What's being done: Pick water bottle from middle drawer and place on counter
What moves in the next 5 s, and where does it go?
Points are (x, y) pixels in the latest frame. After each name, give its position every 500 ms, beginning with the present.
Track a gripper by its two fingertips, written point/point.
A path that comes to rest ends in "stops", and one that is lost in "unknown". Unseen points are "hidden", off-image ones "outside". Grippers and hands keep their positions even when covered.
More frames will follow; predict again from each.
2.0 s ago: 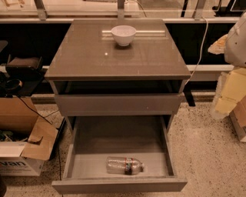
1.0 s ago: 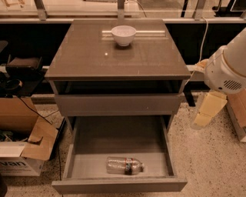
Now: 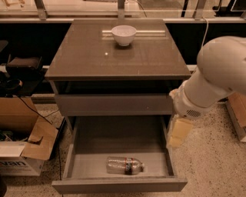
robot gripper with yellow fingers: (171, 147)/(170, 94) (165, 149)/(166, 98) (161, 150)/(163, 100) (154, 150)/(160, 104) (147, 151)/(154, 110) (146, 151)/(155, 111) (144, 152)/(154, 112) (143, 152)/(153, 114) (143, 154)/(151, 117) (140, 157)/(148, 122) (135, 159)/(143, 126)

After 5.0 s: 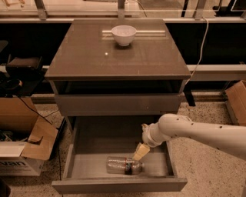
clear plastic water bottle: (125, 166) (125, 166) (125, 166) (126, 165) (127, 162) (129, 154) (130, 145) (136, 136) (144, 120) (151, 109) (158, 98)
robot gripper with yellow fingers: (135, 159)/(143, 126) (128, 164)/(136, 132) (121, 168)/(130, 139) (118, 170)/(127, 145) (117, 166)/(123, 152) (119, 157)/(124, 144) (120, 149)/(126, 135) (126, 140)/(131, 124) (132, 125)/(136, 108) (138, 114)/(143, 97) (144, 103)/(149, 86)

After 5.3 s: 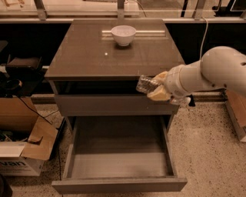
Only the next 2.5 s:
clear plastic water bottle: (163, 91) (166, 77) (163, 66) (158, 56) (150, 50) (150, 51)
robot gripper with yellow fingers: (148, 96)/(153, 79) (152, 82)/(157, 66) (150, 71)/(155, 55) (145, 60)/(150, 45) (139, 54)/(144, 39) (138, 55)/(144, 39)

